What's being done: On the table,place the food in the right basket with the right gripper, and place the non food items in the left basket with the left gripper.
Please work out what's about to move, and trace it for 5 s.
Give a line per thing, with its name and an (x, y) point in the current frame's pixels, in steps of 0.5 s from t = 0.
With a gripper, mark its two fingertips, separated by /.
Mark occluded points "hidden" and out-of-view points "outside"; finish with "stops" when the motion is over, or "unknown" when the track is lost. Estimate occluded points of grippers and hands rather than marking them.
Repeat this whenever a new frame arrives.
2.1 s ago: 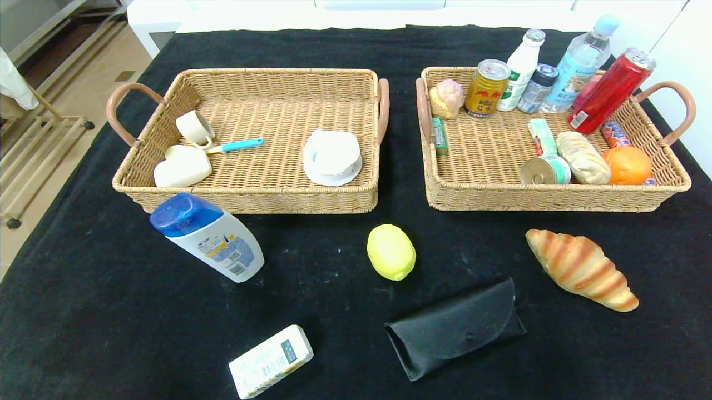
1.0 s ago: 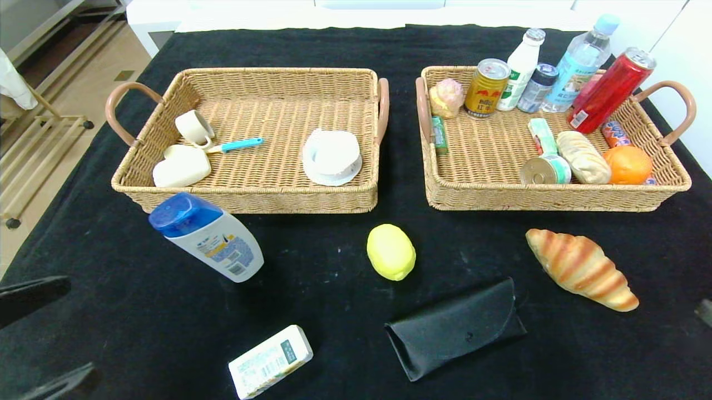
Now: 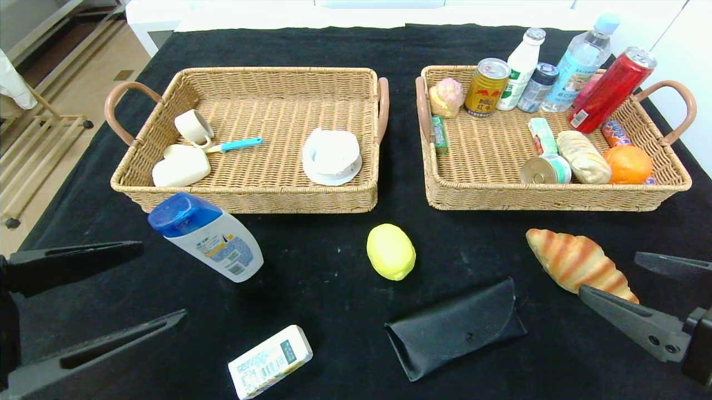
white shampoo bottle with blue cap: (209, 237) (209, 237) (209, 237) (209, 237) (209, 237) (212, 234) (212, 232) (209, 230) (209, 232) (206, 229) (175, 160)
left gripper: (144, 247)/(186, 312) (147, 240)/(193, 306) (131, 235)/(197, 281) (144, 230)/(214, 260) (179, 225)/(241, 246) (205, 212)/(256, 225) (211, 213)/(254, 227) (211, 212)/(244, 227) (211, 213)/(244, 228) (209, 210)/(241, 226) (182, 143)/(215, 159)
right gripper: (580, 290)/(635, 257) (580, 294)/(636, 262) (580, 298)/(637, 265) (580, 299)/(638, 266) (582, 299)/(639, 266) (584, 300)/(642, 268) (585, 300)/(643, 268) (585, 300)/(643, 268) (585, 302)/(643, 270) (588, 304)/(646, 270) (596, 310)/(652, 275)

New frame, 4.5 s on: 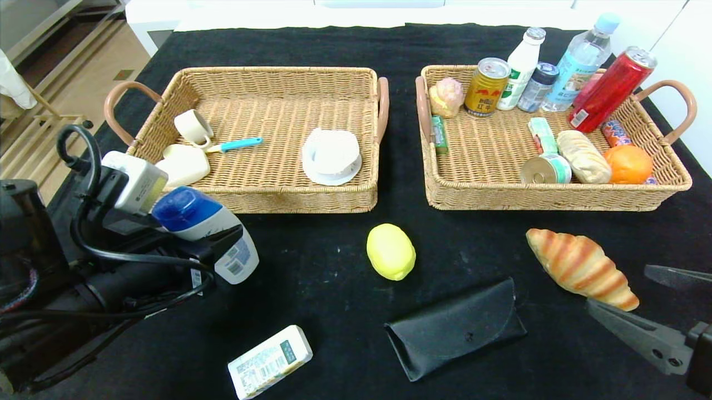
white shampoo bottle with blue cap: (208, 233) (177, 165) (146, 97) (225, 78) (260, 95) (265, 103) stops
left gripper: (210, 214)/(243, 230) (184, 148)/(217, 163) (158, 81)/(191, 97) (228, 70)/(251, 78) (259, 86)/(282, 92) (262, 93)/(287, 102) (256, 88)/(290, 106) (247, 93)/(290, 120) (225, 139)/(276, 168) (202, 184)/(262, 217) (189, 215)/(253, 250)
right gripper: (587, 303)/(645, 270) (595, 309)/(652, 274) (603, 316)/(659, 279) (609, 320)/(664, 283) (615, 323)/(670, 286) (615, 324)/(670, 286) (615, 327)/(669, 288) (615, 330)/(668, 290) (612, 337)/(664, 295) (609, 343)/(661, 299) (604, 340)/(657, 297)

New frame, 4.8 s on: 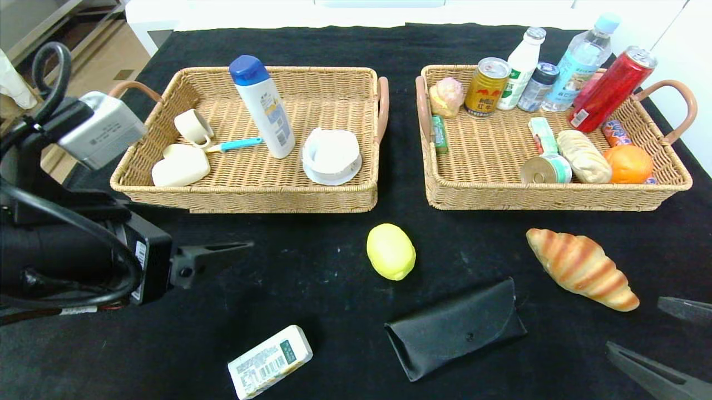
croissant: (581, 268) (581, 268) (581, 268) (581, 268) (581, 268) (581, 268) (581, 268) (580, 268) (580, 268) (578, 268) (584, 240)
left gripper: (189, 211)/(254, 246) (188, 222)/(252, 258) (187, 232)/(249, 270) (186, 239)/(248, 277) (185, 239)/(247, 276) (185, 239)/(247, 276) (184, 238)/(246, 276) stops
right gripper: (607, 347)/(659, 302) (599, 330)/(654, 288) (592, 313)/(649, 274) (575, 297)/(635, 258) (555, 283)/(611, 244) (548, 278)/(601, 240) (544, 278)/(597, 239) (545, 278)/(593, 241) (551, 276)/(590, 244) (554, 274)/(587, 247) (561, 247)/(594, 219)

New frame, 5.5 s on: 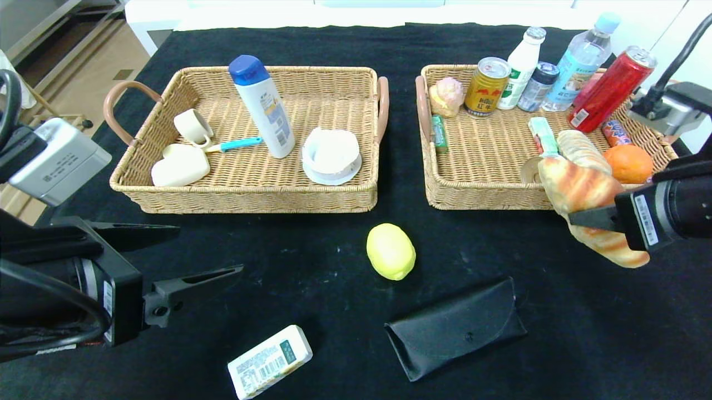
croissant: (591, 210) (566, 149) (535, 111) (513, 109) (508, 116) (506, 128) (502, 141) (497, 155) (495, 161) stops
left gripper: (180, 229)/(244, 268) (176, 227)/(240, 265) (174, 226)/(237, 264) (172, 225)/(237, 264) (171, 224)/(235, 264) (171, 224)/(235, 264) (169, 223)/(233, 264) (164, 222)/(230, 264) (150, 218)/(217, 261) (130, 209)/(200, 254) (121, 204)/(191, 251)
right gripper: (567, 218)/(602, 190) (542, 149)/(578, 127) (514, 102)/(551, 90) (492, 105)/(530, 96) (485, 110)/(525, 102) (479, 111)/(533, 102) (466, 130)/(531, 120) (449, 158)/(524, 146) (411, 200)/(498, 190) (371, 233)/(460, 224) (345, 250)/(435, 240)

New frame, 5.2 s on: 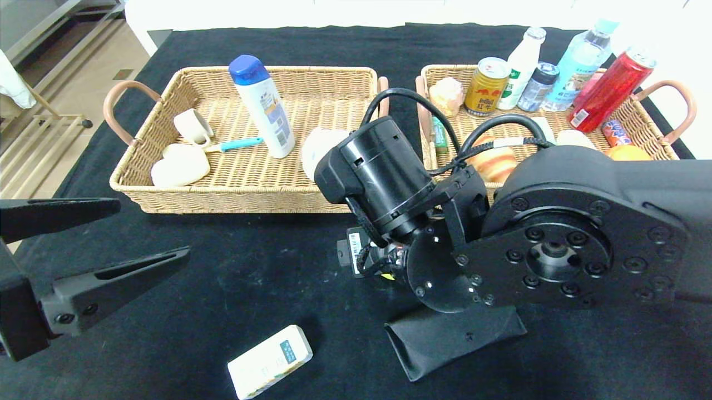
yellow lemon: (390, 251) hidden hidden hidden hidden hidden (413, 248) (451, 217) (484, 175) (482, 144) (471, 133)
right gripper: (339, 253)/(429, 242) (341, 257)/(426, 243) (349, 259)/(422, 244) (358, 260)/(418, 246) (366, 261)/(414, 247) (375, 259)/(426, 245) (384, 257)/(437, 243) (424, 219)/(478, 210) (458, 171)/(509, 167) (457, 138)/(504, 139) (450, 128)/(492, 131)

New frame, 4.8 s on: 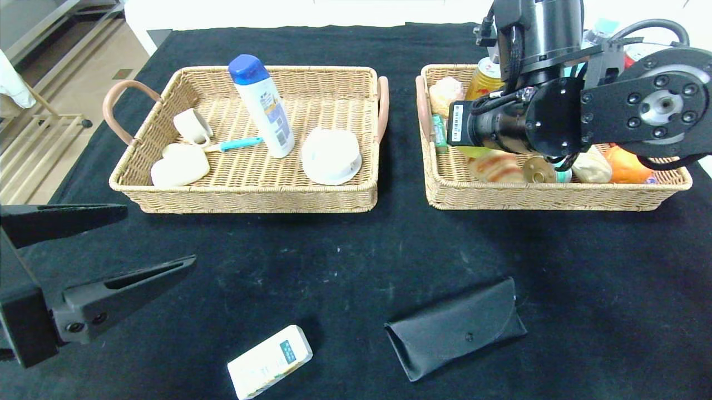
yellow lemon: (473, 132) (469, 134) (464, 137) (456, 148) stops
left gripper: (129, 210)/(196, 258) (129, 210)/(196, 258) (129, 210)/(196, 258) (130, 211)/(198, 259) (132, 212)/(200, 260) (137, 216)/(203, 267) (138, 218)/(205, 269) (141, 219)/(208, 271) (146, 221)/(211, 272) (150, 223)/(215, 275) (152, 224)/(218, 277)
right gripper: (452, 127)/(494, 130) (447, 130)/(490, 133) (442, 132)/(487, 136) (436, 131)/(496, 136) (441, 143)/(510, 149) (453, 182)/(526, 209) (442, 225)/(520, 273) (436, 284)/(511, 335) (423, 301)/(496, 352) (417, 302)/(487, 353) (415, 304)/(484, 354)

